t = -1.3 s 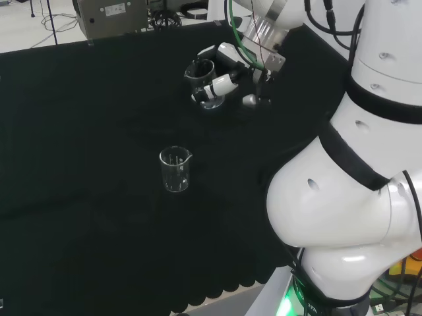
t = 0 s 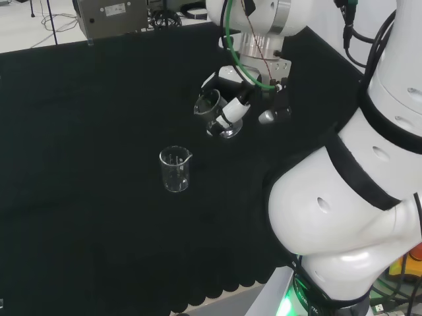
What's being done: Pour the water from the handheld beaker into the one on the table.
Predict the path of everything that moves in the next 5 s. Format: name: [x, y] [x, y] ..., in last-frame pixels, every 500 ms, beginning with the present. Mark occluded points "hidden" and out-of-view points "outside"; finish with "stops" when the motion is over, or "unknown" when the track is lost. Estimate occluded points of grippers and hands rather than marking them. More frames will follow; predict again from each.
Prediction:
clear glass beaker: [219, 115] [215, 121] [211, 127] [205, 132] [198, 136] [191, 141] [199, 138] [202, 137] [201, 138] stops
robot's hand: [205, 120] [203, 129] [199, 135] [195, 141] [191, 146] [178, 152] [193, 148] stops

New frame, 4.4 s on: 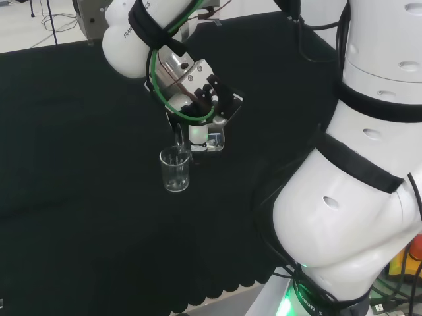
clear glass beaker: [200, 138] [199, 138] [198, 139] [197, 139] [195, 139] [194, 140] [193, 140] [193, 140] [193, 139] [194, 136] [199, 127]
robot's hand: [193, 150] [192, 150] [192, 150] [192, 149] [192, 148] [189, 148] [188, 148] [188, 148] [188, 148] [189, 146] [191, 138]

